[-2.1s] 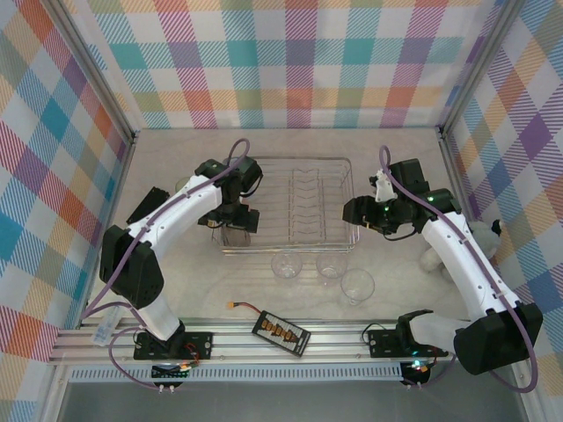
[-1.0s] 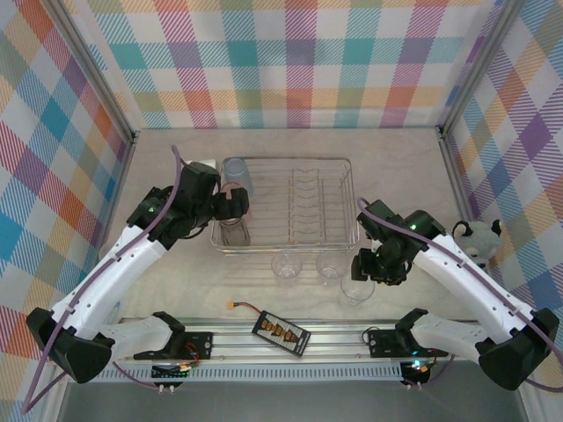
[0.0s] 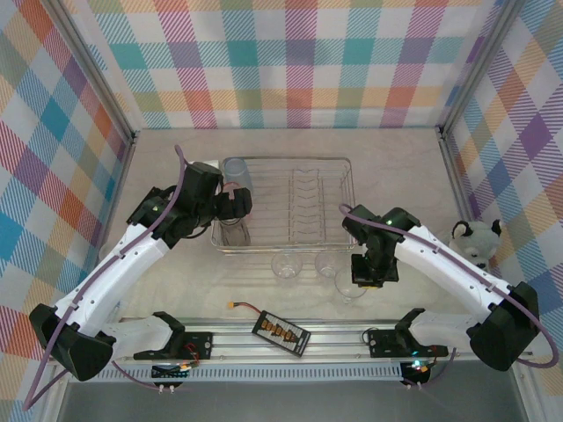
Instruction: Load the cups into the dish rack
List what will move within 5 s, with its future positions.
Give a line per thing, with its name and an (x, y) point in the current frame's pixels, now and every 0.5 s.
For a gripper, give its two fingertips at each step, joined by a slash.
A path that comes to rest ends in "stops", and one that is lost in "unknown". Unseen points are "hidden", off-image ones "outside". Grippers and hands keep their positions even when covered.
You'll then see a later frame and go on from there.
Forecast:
tall clear cup: (350, 285) (332, 244) (314, 203) (296, 163) (286, 170) (278, 174) (270, 179) (258, 187) (252, 190) (256, 188) (263, 184)
robot's left gripper: (210, 201)/(244, 198) (206, 195)/(241, 193) (239, 190)/(264, 196) (252, 170)/(262, 174) (259, 171)/(264, 175) (263, 173)/(265, 177) (262, 180)/(266, 183) (235, 190)/(251, 188) (239, 191)/(258, 189) (245, 190)/(265, 189) (253, 187)/(274, 188)
robot's right gripper: (365, 286)/(366, 286) (350, 261)/(351, 261) (329, 183)/(330, 183) (321, 168)/(321, 168) (309, 179)/(309, 179) (303, 178)/(303, 178) (300, 177)/(301, 181) (340, 196)/(354, 202) (355, 218)/(363, 219) (355, 221)/(355, 221) (354, 223)/(355, 223)

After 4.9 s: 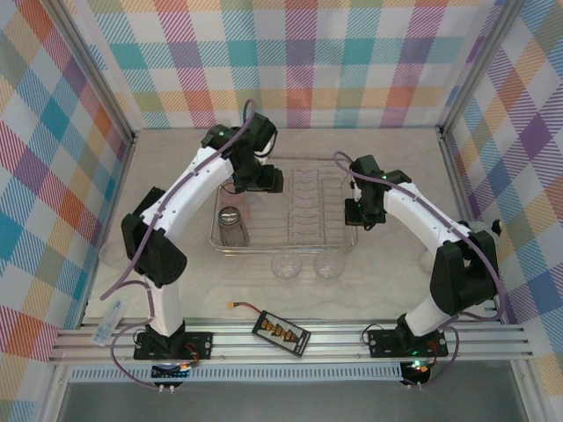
robot's left gripper: (254, 189)/(274, 190) (254, 187)/(274, 189) (257, 182)/(277, 185) (261, 180)/(280, 184) (257, 174)/(276, 177) (257, 174)/(278, 177) (256, 170)/(282, 175) (254, 165)/(285, 170) (244, 174)/(277, 174) (235, 186)/(265, 183) (234, 192)/(263, 188)
robot's right gripper: (354, 223)/(355, 223) (354, 224)/(355, 224) (355, 226)/(355, 226) (355, 226)/(355, 226) (355, 226)/(355, 226) (354, 228)/(357, 228) (354, 235)/(359, 235) (352, 237)/(368, 235) (342, 258)/(360, 260) (339, 274)/(355, 275) (336, 272)/(344, 272)

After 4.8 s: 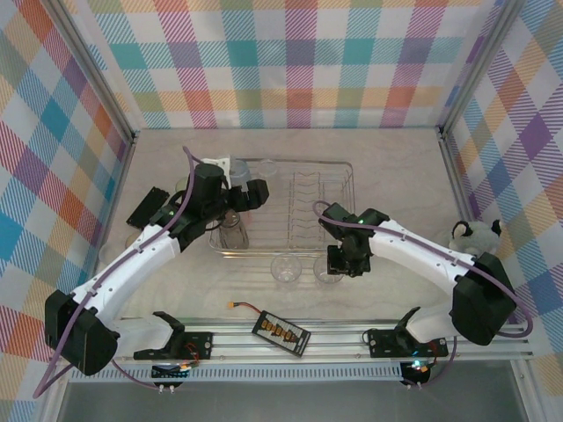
clear faceted cup: (328, 271) (329, 256) (330, 241) (322, 222) (309, 199) (307, 194) (296, 193) (285, 197) (274, 201) (266, 205) (267, 208)
robot's left gripper: (234, 190)/(263, 186) (235, 192)/(263, 187) (242, 192)/(267, 189) (278, 184)/(287, 194) (296, 190)/(301, 201) (301, 192)/(306, 201) (288, 196)/(300, 200) (257, 196)/(278, 198) (257, 199)/(277, 204) (257, 206)/(276, 212) (255, 203)/(279, 212)
robot's right gripper: (334, 272)/(346, 272) (339, 273)/(342, 273) (341, 260)/(342, 260) (336, 201)/(336, 201) (324, 199)/(324, 199) (321, 198)/(321, 198) (333, 194)/(342, 203) (354, 206)/(368, 214) (355, 211)/(370, 217) (356, 213)/(371, 219) (357, 216)/(373, 223)

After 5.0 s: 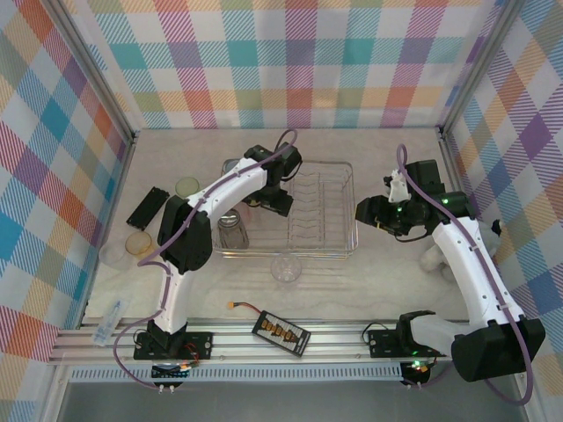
clear faceted cup: (286, 270) (286, 270) (286, 270) (286, 270) (284, 270) (280, 268) (284, 243) (292, 208) (295, 202) (296, 201) (268, 203)
robot's left gripper: (255, 203)/(279, 212) (253, 194)/(283, 204) (250, 195)/(282, 201) (226, 201)/(259, 202) (219, 209)/(251, 206) (207, 216)/(238, 209) (222, 206)/(248, 205) (269, 204)/(283, 214) (292, 204)/(296, 212) (295, 207)/(298, 211) (250, 202)/(267, 202)
robot's right gripper: (357, 216)/(373, 223) (350, 223)/(365, 229) (314, 248)/(330, 250) (293, 264)/(309, 262) (294, 270)/(306, 267) (295, 264)/(296, 264) (300, 242)/(300, 242) (314, 208)/(315, 209) (312, 205)/(313, 206) (311, 206)/(313, 210) (338, 213)/(366, 224)

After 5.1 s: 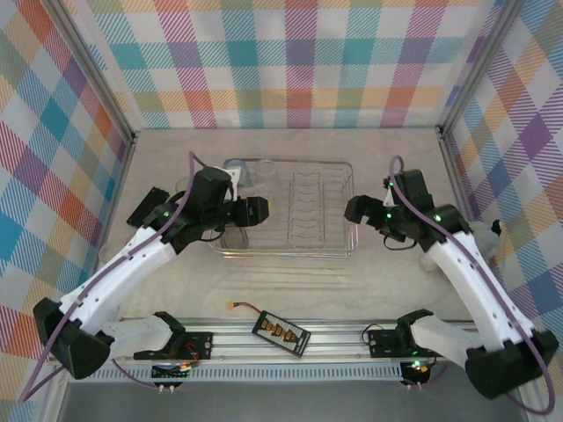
clear faceted cup: (261, 203) (259, 222) (266, 229) (266, 231) stops
robot's left gripper: (246, 208)/(265, 207) (250, 226)/(270, 227) (258, 233)/(278, 236) (256, 235)/(276, 240) (253, 236)/(276, 242) (250, 233)/(281, 241) (246, 205)/(279, 213) (173, 175)/(207, 173) (183, 182)/(206, 180) (192, 186)/(207, 184) (195, 185)/(204, 183)
robot's right gripper: (351, 212)/(380, 224) (368, 206)/(396, 220) (362, 209)/(389, 223) (361, 209)/(389, 223) (359, 210)/(387, 224) (356, 212)/(383, 225) (355, 212)/(382, 225) (356, 213)/(384, 223) (357, 209)/(386, 220) (359, 207)/(390, 217) (360, 209)/(391, 219)

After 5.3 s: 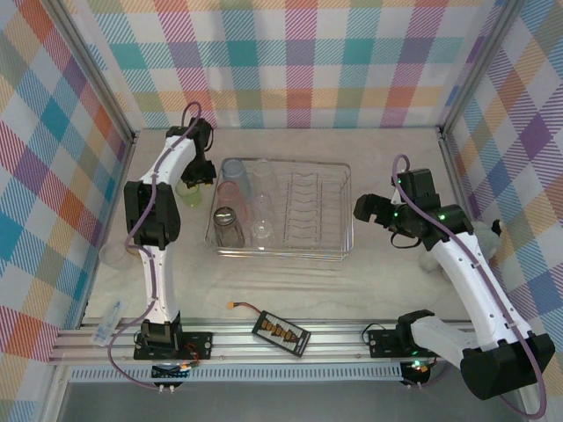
green cup: (189, 192) (189, 193) (192, 172) (245, 136) (301, 134) (311, 140) (312, 140) (313, 148) (319, 168) (325, 189) (331, 186)
robot's left gripper: (196, 187)/(204, 185) (198, 190)/(198, 190) (192, 169)/(192, 169) (245, 124)/(245, 124) (298, 132)/(298, 132) (307, 138)/(307, 138) (307, 138)/(307, 138) (306, 142)/(306, 141) (250, 168)/(273, 172) (198, 188)/(231, 192) (192, 195)/(226, 197)
robot's right gripper: (361, 209)/(392, 219) (362, 211)/(392, 221) (366, 211)/(397, 220) (341, 188)/(359, 198) (336, 149)/(345, 160) (322, 138)/(330, 150) (316, 136)/(322, 145) (313, 140)/(318, 147) (326, 170)/(339, 174) (325, 182)/(341, 180) (330, 189)/(344, 182)

